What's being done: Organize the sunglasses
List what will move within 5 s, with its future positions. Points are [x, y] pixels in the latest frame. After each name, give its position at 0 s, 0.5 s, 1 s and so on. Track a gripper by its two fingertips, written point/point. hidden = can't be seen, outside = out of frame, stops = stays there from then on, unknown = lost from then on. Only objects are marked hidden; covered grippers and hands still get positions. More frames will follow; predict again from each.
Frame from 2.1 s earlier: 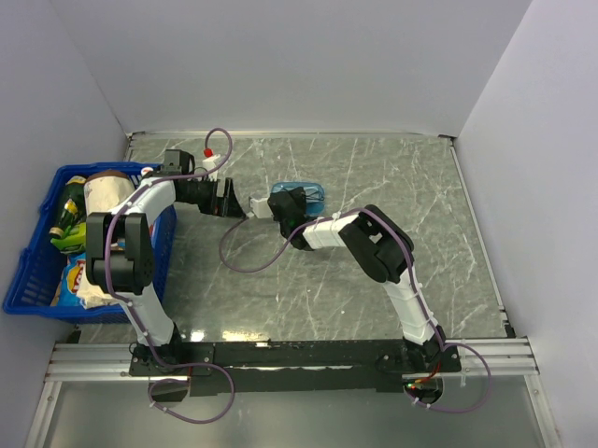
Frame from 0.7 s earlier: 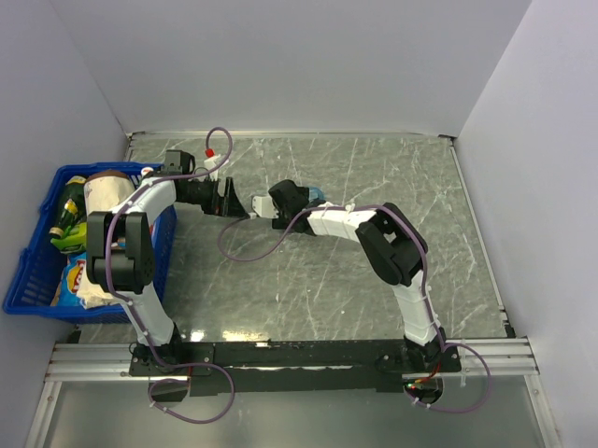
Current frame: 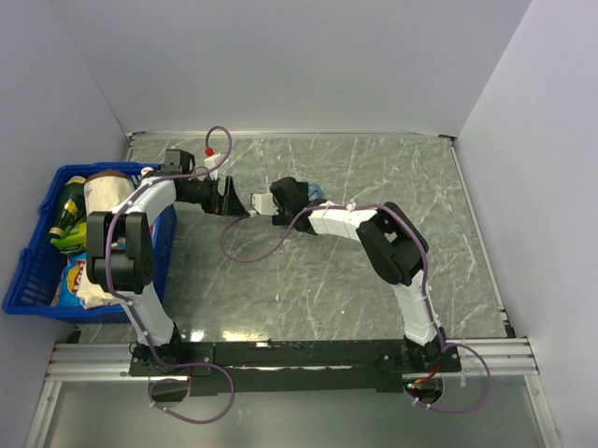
robot's left gripper: [234, 213]/[247, 214] [234, 212]/[248, 214] [234, 213]/[248, 214] [244, 205]/[254, 207] [232, 213]/[247, 214] stops
robot's right gripper: [300, 207]/[301, 185] [300, 203]/[300, 181] [301, 202]/[302, 180] [316, 199]/[320, 176] [351, 183]/[366, 169] [332, 188]/[344, 179] [331, 201]/[343, 194] [328, 197]/[341, 190] [328, 202]/[341, 195] [322, 202]/[336, 194] [323, 202]/[336, 194]

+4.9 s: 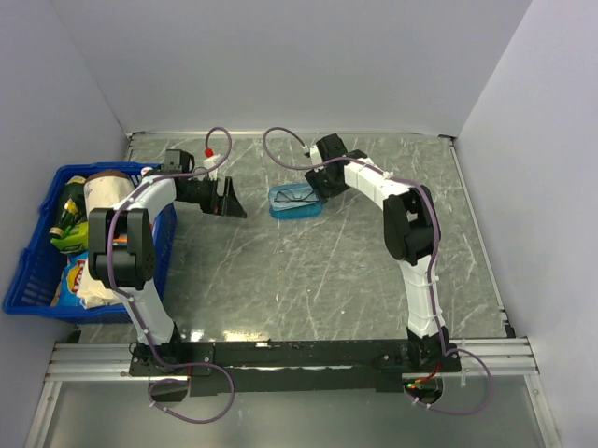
blue translucent glasses case: [296, 202] [296, 202] [294, 203] [292, 203] [291, 204] [288, 207] [282, 213] [277, 215] stops
thin dark-framed sunglasses: [295, 196] [295, 196] [294, 198] [292, 199] [291, 199] [290, 203] [286, 209] [281, 212] stops
light blue cleaning cloth: [294, 198] [294, 198] [293, 199] [291, 201] [290, 201] [288, 204] [284, 209] [280, 213] stops
robot's left gripper: [232, 213]/[246, 215] [236, 218]/[250, 219] [252, 223]/[266, 227] [247, 222]/[260, 226] [247, 224]/[259, 228] [247, 224]/[259, 228] [247, 225]/[259, 229] [247, 225]/[259, 228] [259, 210]/[268, 212] [269, 224]/[276, 223] [269, 224]/[277, 223]
robot's right gripper: [323, 202]/[336, 194] [327, 178]/[342, 170] [319, 187]/[333, 178] [314, 185]/[326, 174] [311, 180]/[323, 168] [314, 185]/[326, 173] [309, 212]/[318, 200] [304, 223]/[314, 212] [312, 211]/[323, 206] [303, 213]/[313, 211] [306, 209]/[316, 206]

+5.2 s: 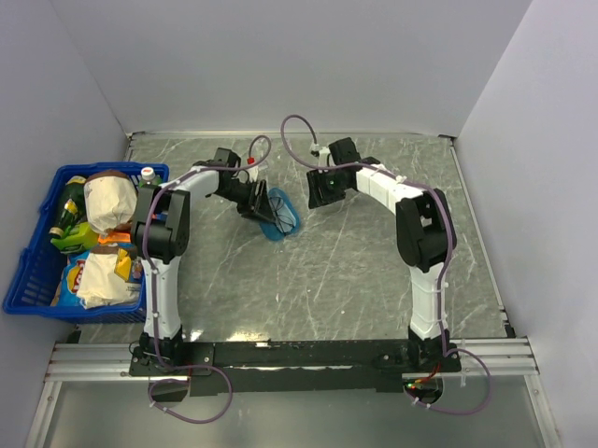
robot's right gripper: [309, 207]/[321, 204] [303, 216]/[315, 212] [300, 219]/[310, 215] [299, 221]/[308, 217] [297, 227]/[306, 223] stops

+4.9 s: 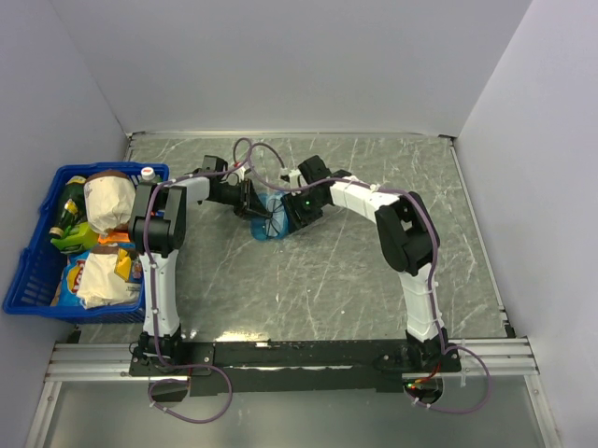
robot's right gripper: [291, 231]/[301, 226] [294, 217]/[302, 216] [284, 218]/[292, 217] [284, 219]/[293, 217] [284, 223]/[292, 222] stops

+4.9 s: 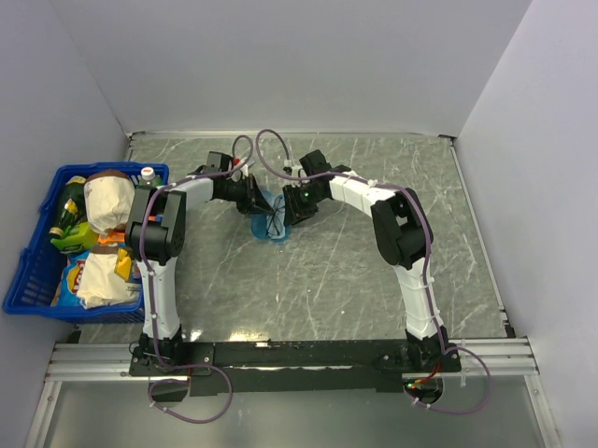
robot's right gripper: [285, 225]/[291, 224] [284, 226]/[290, 225] [284, 227]/[290, 225] [284, 228]/[289, 226] [281, 230]/[287, 229] [279, 231]/[285, 230] [275, 234]/[281, 233] stops

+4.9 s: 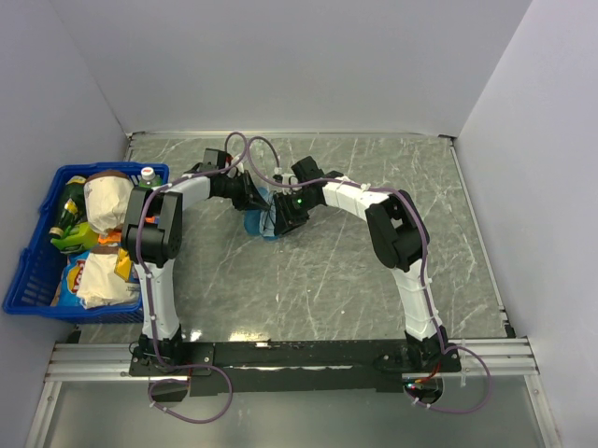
robot's left gripper: [269, 207]/[269, 207] [268, 210]/[271, 208] [266, 210]/[273, 205] [263, 203]/[270, 198] [264, 199]/[272, 193] [255, 183]/[263, 176] [241, 189]/[245, 186] [244, 195]/[247, 194] [252, 199]/[255, 197] [255, 200]/[258, 198] [262, 201]/[265, 199]
robot's right gripper: [275, 234]/[281, 233] [275, 234]/[281, 233] [275, 234]/[281, 233] [277, 233]/[283, 232] [278, 230]/[285, 228] [288, 213]/[295, 212] [297, 210]/[302, 210] [291, 221]/[297, 221] [286, 223]/[291, 222] [282, 221]/[288, 221] [281, 219]/[286, 220]

